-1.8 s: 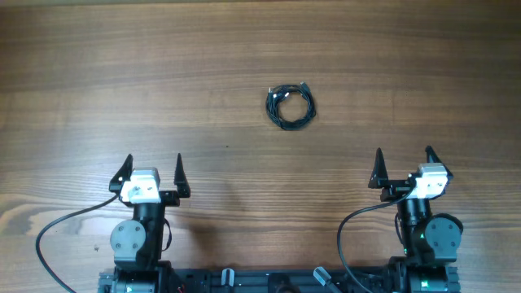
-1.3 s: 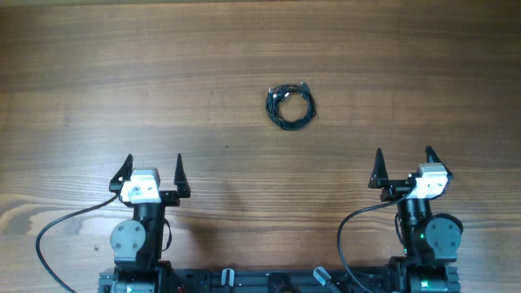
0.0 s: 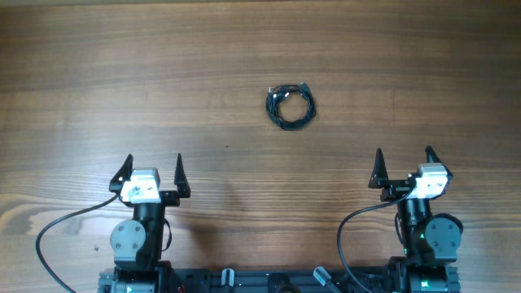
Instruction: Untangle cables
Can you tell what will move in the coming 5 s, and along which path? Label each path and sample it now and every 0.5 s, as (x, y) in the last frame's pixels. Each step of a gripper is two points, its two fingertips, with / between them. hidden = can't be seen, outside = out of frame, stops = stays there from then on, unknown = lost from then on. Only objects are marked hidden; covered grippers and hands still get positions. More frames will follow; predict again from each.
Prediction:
robot's left gripper: (133, 156)/(178, 155) (135, 155)/(180, 156) (130, 154)/(176, 153) (92, 111)/(150, 108) (135, 53)/(185, 64) (151, 58)/(180, 65) (155, 63)/(188, 70) (150, 65)/(195, 74) (170, 71)/(209, 79) (158, 13)/(202, 26) (175, 52)/(214, 64)
robot's right gripper: (380, 150)/(425, 147) (380, 150)/(425, 147) (380, 150)/(425, 147) (379, 150)/(425, 147) (379, 150)/(425, 147) (408, 158)/(460, 157) (407, 68)/(436, 65) (378, 45)/(424, 41) (377, 52)/(423, 47) outside (395, 34)/(443, 31)

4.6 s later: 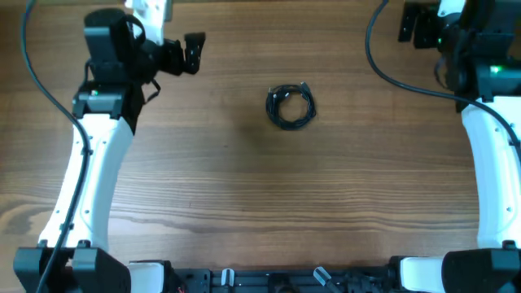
robot's left gripper: (161, 23)/(204, 36) (175, 51)/(214, 63) (160, 49)/(205, 61) (160, 82)/(205, 94) (208, 82)/(243, 92) (244, 90)/(275, 100) (251, 69)/(280, 85) (269, 96)/(294, 115) (269, 97)/(284, 109) (276, 103)/(284, 109) (286, 85)/(286, 85)
robot's right gripper: (405, 7)/(458, 3) (396, 35)/(444, 32) (417, 33)/(470, 29) (415, 76)/(468, 80) (353, 93)/(393, 92) (339, 102)/(372, 100) (337, 111)/(372, 111) (341, 114)/(376, 115) stops

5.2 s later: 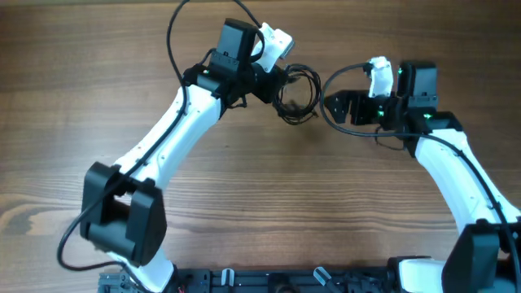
black cable bundle: (298, 94) (299, 86) (302, 85) (306, 84) (309, 83) (293, 75) (264, 65) (258, 69) (270, 77) (285, 85) (292, 90)
robot's left gripper: (285, 77)/(286, 78) (285, 70)/(286, 70) (291, 62)/(293, 63) (292, 65)/(293, 66) (297, 67)/(299, 68) (279, 57)/(280, 57) (176, 35)/(177, 35) (227, 49)/(230, 51) (276, 63)/(280, 66) (281, 66)/(285, 69) (288, 67)/(292, 70)
robot's right gripper: (327, 101)/(357, 100) (321, 100)/(340, 104) (316, 110)/(331, 105) (321, 106)/(341, 93) (324, 97)/(337, 86) (343, 96)/(343, 96) (404, 101)/(404, 101) (342, 92)/(352, 91) (304, 88)/(313, 96) (316, 84)/(327, 93) (321, 89)/(328, 96)

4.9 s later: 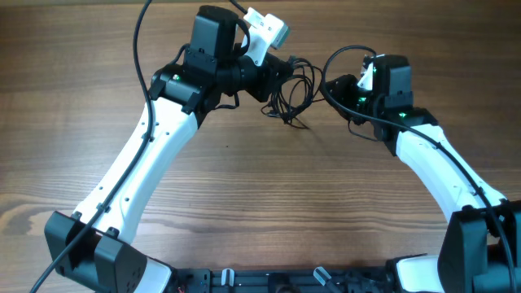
black cable bundle: (292, 90) (291, 86) (293, 91) (305, 125) (328, 75) (333, 82) (332, 81) (328, 85) (328, 93) (318, 85) (308, 77)
robot's left gripper: (288, 68)/(292, 71) (288, 63)/(292, 66) (284, 65)/(289, 68) (228, 58)/(238, 62) (263, 74)/(277, 84) (302, 96)/(307, 119) (310, 98)/(318, 121) (307, 72)/(320, 95) (313, 89)/(313, 89) (314, 80)/(314, 80) (293, 74)/(293, 74)
robot's right gripper: (321, 87)/(328, 94) (318, 88)/(327, 100) (318, 98)/(318, 98) (327, 101)/(328, 101) (334, 34)/(334, 34) (333, 36)/(334, 36) (326, 39)/(327, 39) (326, 40)/(327, 40) (329, 45)/(329, 45) (363, 52)/(363, 52) (345, 51)/(374, 59)

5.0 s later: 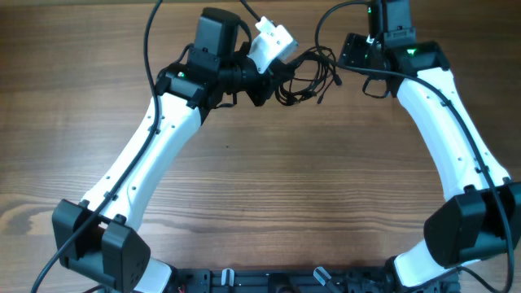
black cable bundle: (308, 77) (300, 121) (298, 129) (298, 129) (298, 129) (298, 129) (293, 125) (298, 98) (305, 67) (301, 69) (240, 85)
robot's left gripper: (293, 74)/(293, 74) (262, 57)/(266, 62) (241, 59)/(253, 69) (234, 62)/(248, 72) (203, 56)/(218, 63) (205, 58)/(220, 65) (206, 67)/(221, 74) (235, 83)/(251, 93) (271, 83)/(283, 104) (285, 74)/(292, 88) (223, 89)/(223, 89)
robot's right gripper: (345, 51)/(374, 59) (322, 57)/(351, 48) (326, 91)/(339, 93) (301, 136)/(313, 132) (292, 135)/(303, 129) (294, 139)/(302, 135) (297, 138)/(297, 138) (324, 54)/(325, 54) (310, 26)/(310, 26) (304, 32)/(304, 32) (357, 23)/(357, 23)

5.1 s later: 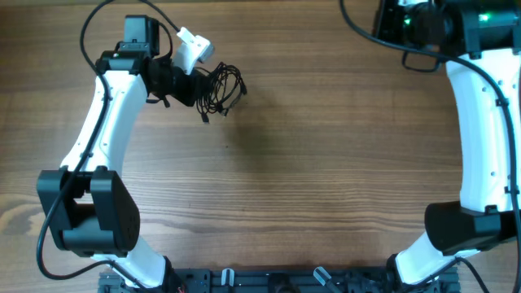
black cable bundle: (221, 90) (239, 110) (249, 133) (249, 133) (249, 133) (249, 133) (272, 101) (285, 102) (289, 98) (284, 100) (289, 101)
robot's left gripper: (213, 88)/(213, 88) (243, 75)/(245, 78) (238, 66)/(244, 70) (182, 60)/(195, 60) (182, 64)/(195, 64) (181, 65)/(195, 65) (190, 73)/(219, 72) (262, 82)/(287, 95) (274, 90)/(274, 90) (258, 77)/(280, 88) (282, 78)/(297, 88)
robot's right gripper: (377, 24)/(377, 24) (326, 61)/(349, 50) (313, 70)/(339, 65) (269, 120)/(286, 114) (263, 124)/(279, 115) (267, 127)/(269, 126) (279, 80)/(280, 80) (300, 69)/(301, 69) (305, 64)/(306, 64) stops

